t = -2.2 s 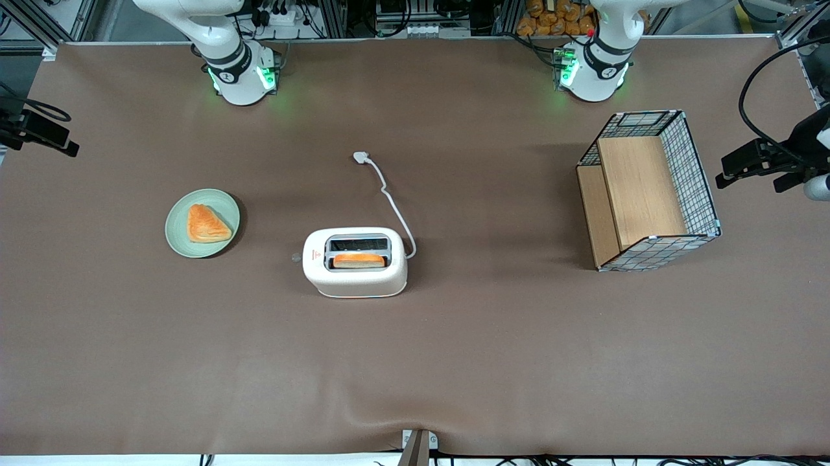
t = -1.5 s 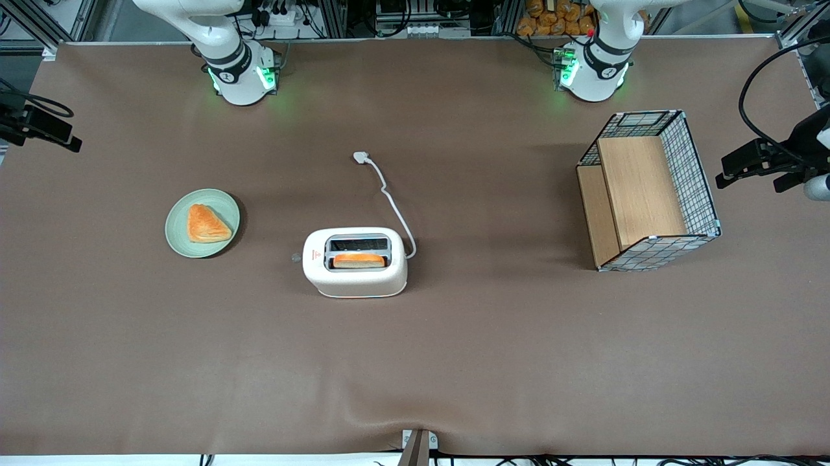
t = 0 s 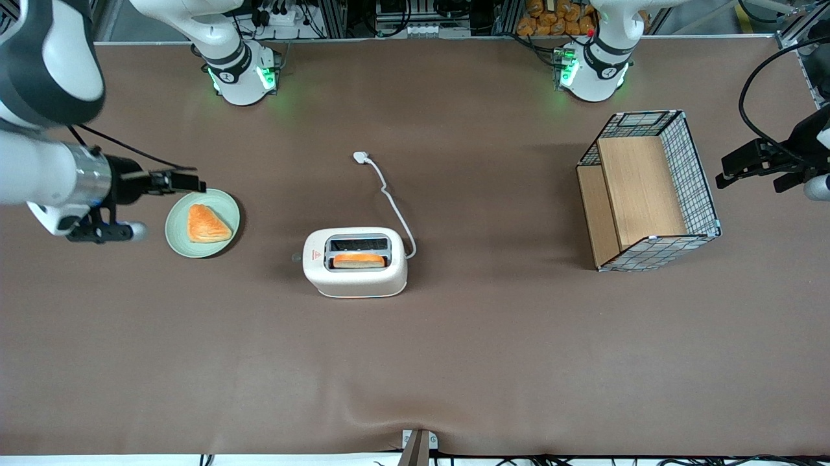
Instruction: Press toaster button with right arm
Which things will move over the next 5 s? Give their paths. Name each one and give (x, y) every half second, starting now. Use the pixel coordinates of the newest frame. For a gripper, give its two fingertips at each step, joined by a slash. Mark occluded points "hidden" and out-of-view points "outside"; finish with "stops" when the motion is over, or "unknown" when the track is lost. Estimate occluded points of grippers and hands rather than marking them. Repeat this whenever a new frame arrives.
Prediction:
gripper: (167, 190)/(204, 188) (217, 221)/(241, 221) (259, 239)/(260, 239) (276, 244)/(277, 244) (280, 253)/(280, 253) (293, 252)/(293, 252) (296, 254)/(297, 254) (299, 258)/(299, 258) (301, 260)/(302, 260) stops

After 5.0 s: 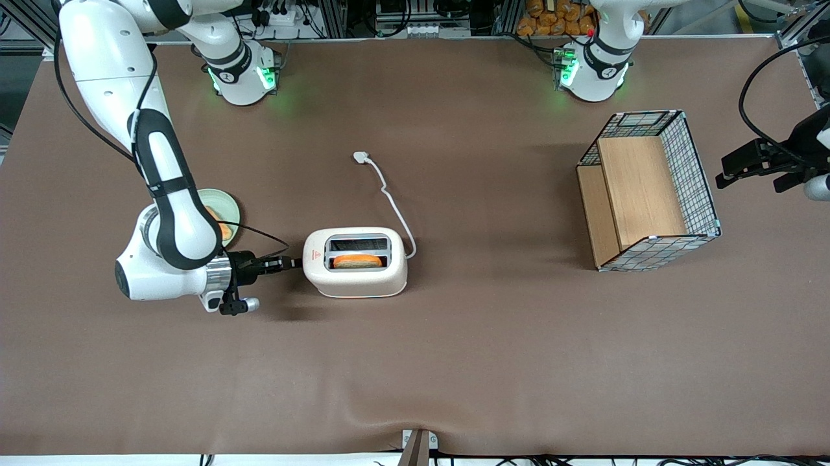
gripper: (304, 262)/(304, 262) (304, 262)/(304, 262) (304, 263)/(304, 263) (304, 265)/(304, 265) (299, 267)/(299, 267) (264, 269)/(275, 265) (210, 269)/(237, 260) (145, 253)/(183, 245) (66, 211)/(109, 207) (46, 164)/(94, 162) (39, 156)/(85, 159)

